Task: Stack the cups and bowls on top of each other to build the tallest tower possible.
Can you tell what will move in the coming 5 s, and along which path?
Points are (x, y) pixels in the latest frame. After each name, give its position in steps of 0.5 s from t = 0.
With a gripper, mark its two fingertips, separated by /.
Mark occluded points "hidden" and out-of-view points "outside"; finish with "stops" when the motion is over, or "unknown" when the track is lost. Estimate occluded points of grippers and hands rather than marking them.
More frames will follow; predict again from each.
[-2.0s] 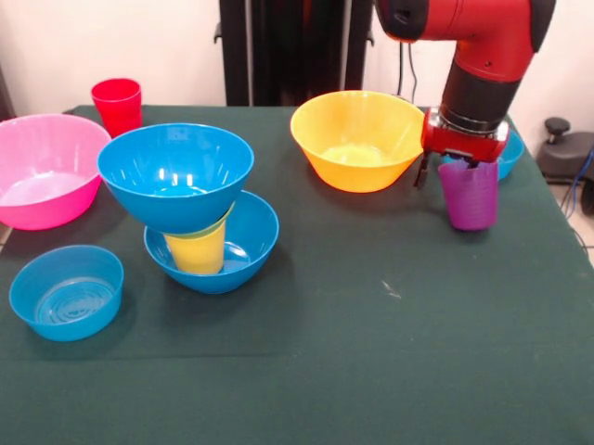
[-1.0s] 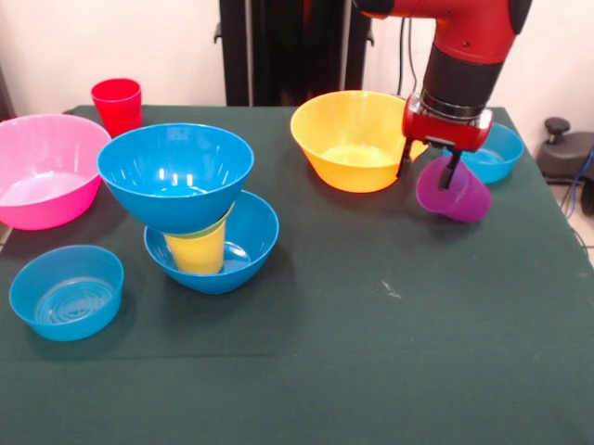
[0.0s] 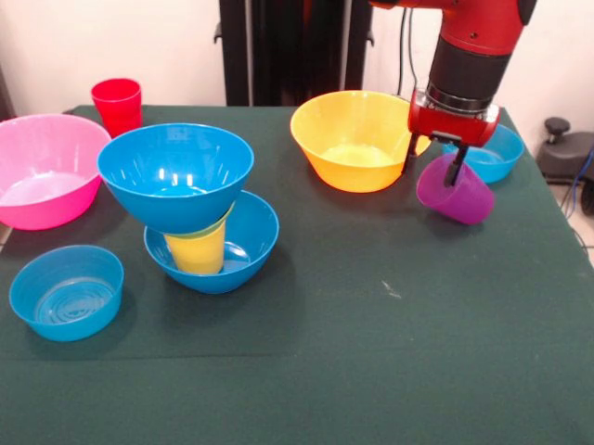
purple cup: (455, 189) (459, 187) (461, 185) (461, 185) (455, 185) (455, 185) (455, 185) (459, 184) (477, 187) (485, 189) (486, 192)
gripper: (444, 186)/(413, 178) (451, 183)/(421, 176) (458, 182)/(428, 175) (456, 183)/(426, 176) (443, 179)/(440, 178) (442, 179)/(442, 179) (441, 178)/(441, 178) (443, 177)/(443, 177) (459, 181)/(429, 174) (458, 180)/(428, 173) (471, 175)/(441, 169)

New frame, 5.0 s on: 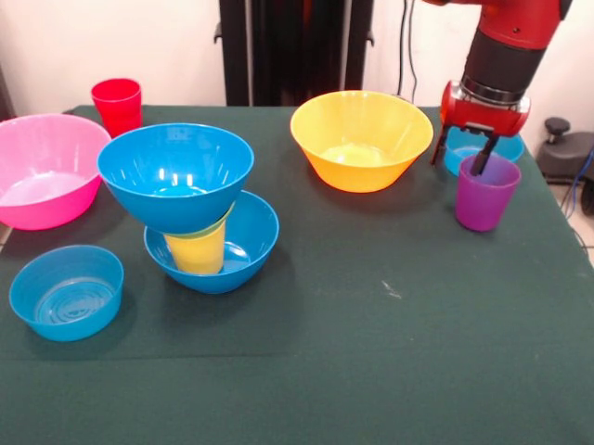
purple cup: (486, 192) (481, 187) (486, 190) (490, 196) (494, 195) (509, 166) (498, 108) (441, 40) (332, 11) (276, 29) (249, 62)
gripper: (471, 175)/(441, 169) (468, 183)/(439, 176) (463, 195)/(438, 190) (466, 203)/(466, 203) (463, 204)/(463, 204) (474, 185)/(474, 185) (465, 136)/(465, 136) (435, 65)/(435, 65) (311, 21)/(311, 21) (242, 35)/(242, 35) (224, 65)/(224, 65)

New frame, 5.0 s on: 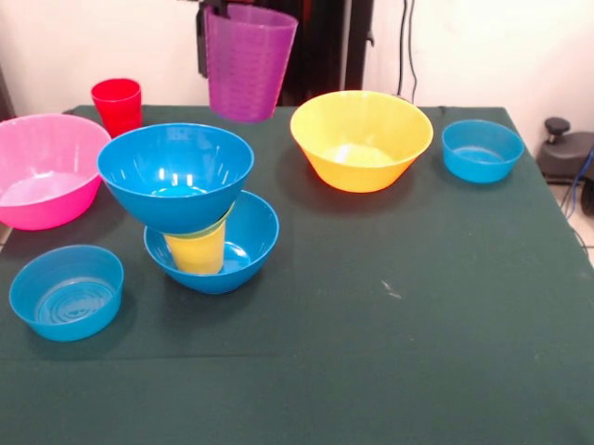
purple cup: (249, 62) (229, 85) (238, 91) (251, 92) (248, 91) (207, 88) (202, 90) (200, 100) (210, 128) (217, 140) (215, 143)
large blue bowl: (175, 177) (175, 177) (175, 177) (175, 177) (175, 177) (175, 177) (175, 177) (175, 177) (188, 171) (210, 160) (209, 160)
small green bowl: (190, 210) (190, 210) (190, 210) (190, 210) (190, 210) (190, 210) (190, 210) (190, 210) (194, 204) (202, 195) (202, 196)
gripper: (216, 79)/(216, 79) (198, 102)/(198, 102) (208, 107)/(208, 107) (224, 109)/(224, 109) (217, 108)/(217, 108) (180, 104)/(180, 104) (175, 105)/(175, 105) (174, 118)/(174, 118) (191, 144)/(191, 144) (197, 154)/(197, 154) (195, 156)/(195, 156)

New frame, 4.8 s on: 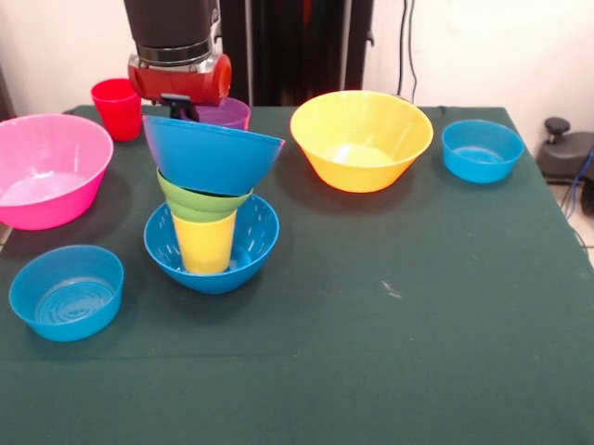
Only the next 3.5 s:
purple cup: (215, 141) (213, 145) (210, 149) (206, 155) (208, 156) stops
large blue bowl: (212, 157) (204, 164) (197, 170) stops
small green bowl: (204, 193) (197, 200) (192, 206) stops
gripper: (194, 155)/(194, 155) (196, 158)/(196, 158) (190, 163)/(190, 163) (184, 171)/(184, 171) (187, 173)/(187, 173) (187, 173)/(187, 173) (187, 173)/(187, 173) (199, 174)/(175, 171)

